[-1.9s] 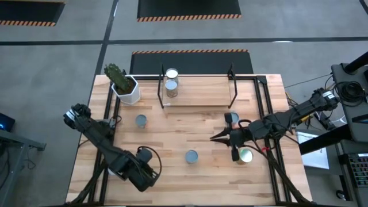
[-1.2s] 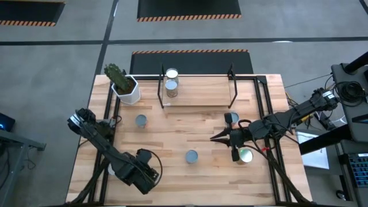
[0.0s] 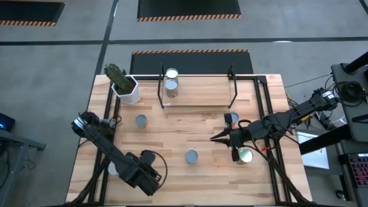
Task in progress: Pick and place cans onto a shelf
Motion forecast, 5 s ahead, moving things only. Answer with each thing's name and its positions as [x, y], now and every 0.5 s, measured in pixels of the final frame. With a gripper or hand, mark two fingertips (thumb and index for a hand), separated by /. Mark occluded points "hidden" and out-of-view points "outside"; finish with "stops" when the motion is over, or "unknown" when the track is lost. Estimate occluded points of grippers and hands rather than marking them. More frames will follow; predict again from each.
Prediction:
yellow-label can: hidden [177, 152] hidden hidden hidden hidden [193, 93] stops
robot's left gripper: [141, 164]/[151, 172] [167, 142]/[175, 152] [182, 104]/[190, 114] [187, 86]/[195, 95] [189, 84]/[196, 93] [190, 82]/[197, 91] [198, 89]/[202, 103] [191, 117]/[193, 132] [175, 127]/[179, 143] [160, 117]/[164, 133] [160, 117]/[163, 133]
robot's right gripper: [211, 139]/[211, 139] [215, 137]/[215, 137] [221, 134]/[221, 134] [223, 132]/[223, 132] [223, 132]/[223, 132] [223, 132]/[223, 132] [223, 132]/[223, 132] [221, 129]/[221, 129] [212, 119]/[212, 119] [202, 102]/[202, 102] [199, 99]/[199, 99]

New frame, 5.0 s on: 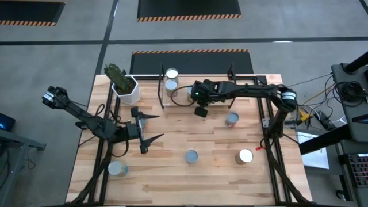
yellow-label can: [192, 93] [189, 89] [189, 89] [188, 88] stops
robot's left gripper: [160, 117]/[163, 133] [160, 117]/[163, 133] [160, 117]/[164, 133] [160, 117]/[164, 133] [160, 117]/[164, 133] [160, 117]/[164, 133] [160, 117]/[164, 133] [158, 113]/[163, 129] [156, 112]/[161, 128] stops
robot's right gripper: [199, 99]/[199, 99] [196, 91]/[196, 91] [188, 81]/[188, 81] [188, 85]/[188, 85] [186, 82]/[186, 82] [186, 82]/[186, 81] [185, 78]/[185, 78] [179, 72]/[179, 72] [172, 69]/[172, 69] [173, 73]/[173, 73] [172, 78]/[172, 78]

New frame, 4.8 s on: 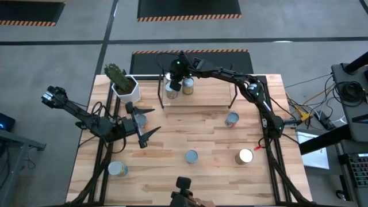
human hand: [198, 206]/[194, 198] [195, 206]/[191, 201] [193, 206]/[187, 203] [193, 206]/[188, 204] outside outside outside outside outside outside outside
robot's left gripper: [155, 110]/[161, 126] [155, 110]/[161, 126] [155, 110]/[161, 126] [155, 110]/[161, 126] [155, 110]/[161, 126] [155, 110]/[161, 126] [156, 111]/[161, 127] [156, 111]/[161, 127] [161, 121]/[165, 134] [142, 158]/[151, 166] [117, 167]/[129, 172]
robot's right gripper: [172, 76]/[172, 76] [171, 80]/[171, 80] [171, 82]/[171, 82] [171, 81]/[171, 81] [171, 78]/[171, 78] [181, 102]/[181, 102] [220, 124]/[220, 124] [239, 121]/[239, 121] [219, 124]/[219, 124] [204, 118]/[204, 118] [203, 118]/[203, 118]

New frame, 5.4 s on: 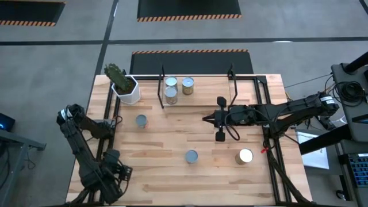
blue-label can: hidden hidden hidden hidden hidden [153, 164] [181, 118] hidden hidden [191, 97] [191, 97]
robot's left gripper: [109, 166]/[122, 169] [110, 165]/[123, 168] [106, 166]/[122, 170] [107, 164]/[123, 168] [110, 166]/[123, 170] [142, 155]/[153, 161] [170, 109]/[180, 119] [186, 97]/[194, 107] [190, 92]/[197, 101] [186, 90]/[193, 99] [187, 89]/[195, 99]
robot's right gripper: [202, 119]/[203, 119] [203, 119]/[203, 119] [203, 119]/[203, 119] [203, 120]/[203, 120] [203, 120]/[203, 120] [213, 118]/[213, 118] [220, 116]/[220, 116] stops

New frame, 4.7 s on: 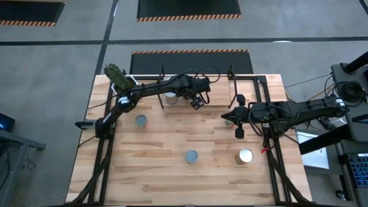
robot's left gripper: [187, 89]/[195, 99] [188, 89]/[195, 99] [188, 89]/[195, 99] [188, 89]/[196, 98] [188, 89]/[196, 98] [189, 90]/[197, 100] [188, 89]/[197, 100] [199, 96]/[204, 112] [186, 120]/[189, 137] [178, 130]/[179, 145] [164, 121]/[166, 125]
robot's right gripper: [222, 116]/[222, 116] [222, 116]/[222, 116] [222, 116]/[222, 116] [222, 116]/[222, 116] [222, 117]/[222, 116] [222, 117]/[222, 116] [222, 117]/[222, 117] [222, 117]/[222, 116] [220, 116]/[220, 116] [215, 118]/[215, 118] [211, 103]/[212, 103]

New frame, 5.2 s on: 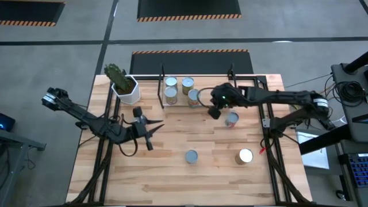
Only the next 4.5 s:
blue-label can: [194, 98] [194, 98] [192, 98] [190, 97] [187, 97] stops
robot's right gripper: [211, 100]/[211, 100] [205, 99]/[205, 99] [200, 96]/[200, 96] [198, 95]/[198, 95] [195, 95]/[195, 95] [198, 95]/[198, 95] [183, 94]/[183, 94] [184, 93]/[184, 93] stops

